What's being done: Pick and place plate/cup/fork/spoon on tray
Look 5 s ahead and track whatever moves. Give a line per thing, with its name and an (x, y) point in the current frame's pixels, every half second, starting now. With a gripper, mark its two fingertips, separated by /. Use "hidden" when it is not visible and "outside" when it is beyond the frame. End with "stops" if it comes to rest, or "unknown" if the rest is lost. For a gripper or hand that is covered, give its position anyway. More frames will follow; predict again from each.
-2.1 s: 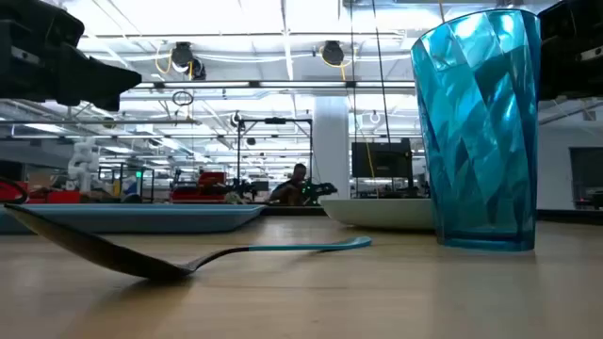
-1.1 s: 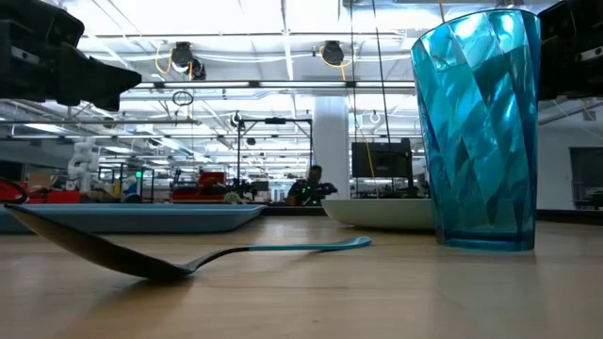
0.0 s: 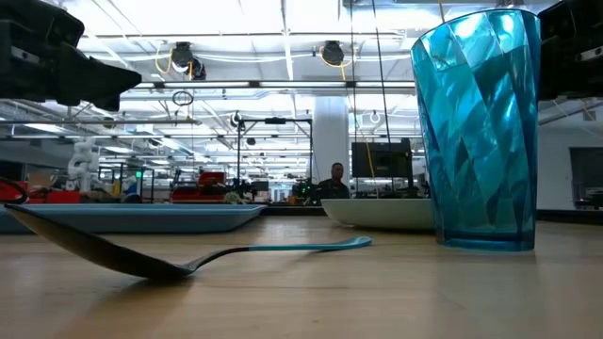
robot's left gripper: (139, 79)/(136, 78) (139, 79)/(136, 78) (139, 79)/(136, 78) (139, 78)/(137, 76) (139, 78)/(136, 76) (139, 78)/(136, 76) (141, 63)/(138, 60) outside outside outside outside
robot's right gripper: (480, 68)/(480, 68) (480, 68)/(480, 68) (480, 65)/(480, 65) outside outside outside outside outside outside outside outside/(501, 2)

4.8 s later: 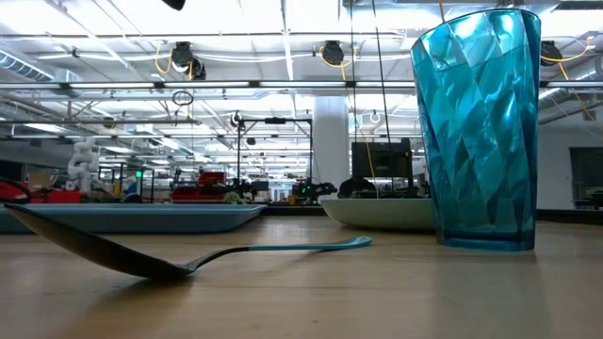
blue translucent cup: (481, 130) (481, 130) (479, 129) (473, 125) (458, 116) (348, 64) (296, 64) (285, 70) (273, 107) (261, 145) (259, 168)
robot's left gripper: outside outside outside outside outside outside outside outside (215, 41)/(214, 40) (206, 54)/(205, 54) (204, 66)/(204, 66)
robot's right gripper: outside outside/(504, 11) (517, 1)/(505, 10) (524, 51)/(499, 64) (477, 27)/(476, 29) (356, 17)/(356, 18) (305, 25)/(305, 25) (293, 30)/(293, 30) (264, 74)/(264, 74) (258, 125)/(258, 125) (263, 143)/(263, 143)

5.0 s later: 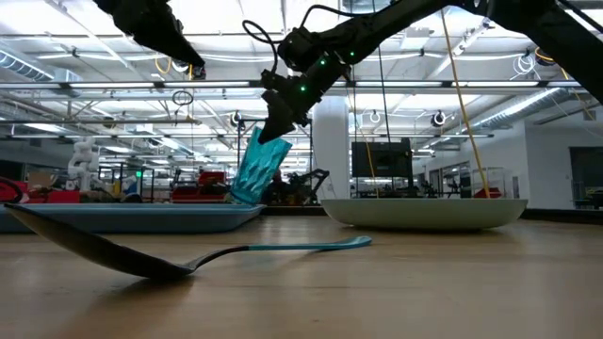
blue translucent cup: (259, 168) (259, 170) (259, 170) (260, 171) (260, 171) (260, 171) (259, 170) (260, 170) (261, 171) (259, 171) (242, 181)
robot's left gripper: (204, 66)/(204, 66) (214, 112)/(214, 113) (227, 165)/(228, 165) (228, 184)/(228, 184) (227, 185)/(229, 186) (233, 182)/(236, 184) (232, 198)/(234, 200) (234, 199)/(235, 200) (233, 199)/(235, 201) (233, 200)/(235, 201) (229, 203)/(231, 204)
robot's right gripper: (263, 143)/(263, 143) (262, 147)/(263, 147) (262, 146)/(262, 146) (264, 149)/(265, 149) (266, 150)/(266, 150) (263, 147)/(264, 147) (263, 147)/(263, 147) (259, 145)/(260, 144) (248, 131)/(252, 131) (248, 127)/(252, 127) (253, 136)/(257, 136)

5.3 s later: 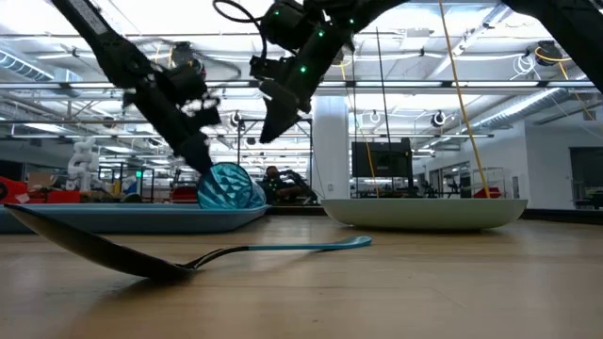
blue translucent cup: (231, 187) (221, 188) (209, 188) (220, 181) (230, 174) (232, 172) (218, 190) (222, 190) (232, 190) (238, 187) (243, 173)
robot's left gripper: (216, 177)/(217, 177) (196, 121)/(193, 123) (196, 138)/(194, 162) (211, 159)/(211, 166) (244, 123)/(244, 123) (229, 137)/(229, 137) (225, 140)/(225, 140) (210, 158)/(210, 172) (223, 165)/(223, 176) (237, 172)/(239, 183) (248, 152)/(249, 154)
robot's right gripper: (267, 144)/(271, 143) (299, 138)/(301, 134) (340, 90)/(340, 85) (373, 45)/(373, 45) (385, 47)/(384, 46) (385, 46)/(384, 46) (385, 45)/(384, 45) stops

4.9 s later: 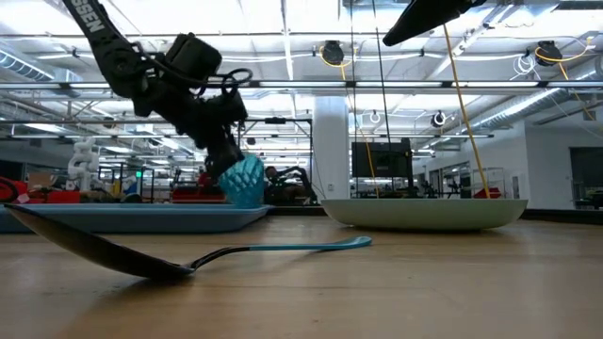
blue translucent cup: (242, 181) (246, 153) (257, 128) (254, 158) (249, 174) stops
robot's left gripper: (244, 158)/(245, 159) (247, 121)/(248, 121) (251, 98)/(251, 98) (245, 147)/(245, 147) (245, 152)/(245, 151) (245, 151)/(249, 150) (244, 145)/(251, 144) (239, 100)/(245, 95) (247, 43)/(242, 36) (257, 39)/(253, 35) (255, 31)/(250, 25)
robot's right gripper: (387, 41)/(385, 41) (387, 41)/(385, 41) (386, 40)/(384, 40) (386, 40)/(384, 40) (386, 40)/(384, 40) (386, 40)/(384, 40) (386, 40)/(384, 40) (388, 43)/(386, 44) (427, 93)/(421, 97) (444, 147)/(435, 151) (445, 190)/(427, 188)

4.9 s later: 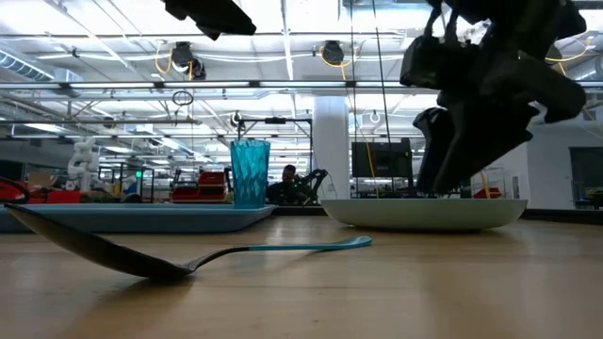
pale green plate: (424, 213) (424, 213) (422, 213) (403, 184) (383, 156) (351, 121) (321, 92) (307, 91) (282, 87) (220, 111) (172, 131)
robot's left gripper: (255, 31)/(250, 25) (258, 26)/(254, 20) (260, 19)/(255, 13) (262, 15)/(258, 8) (262, 15)/(258, 8) (257, 17)/(239, 4) (279, 47)/(267, 46) (270, 68)/(267, 69) (255, 58)/(255, 58) (200, 92)/(199, 92) (164, 135)/(163, 135)
robot's right gripper: (443, 187)/(426, 186) (446, 195)/(437, 194) (453, 205)/(446, 203) (453, 205)/(452, 205) (427, 136)/(427, 136) (397, 91)/(397, 91) (383, 68)/(383, 68) (379, 70)/(378, 70) (357, 16)/(346, 20) outside outside

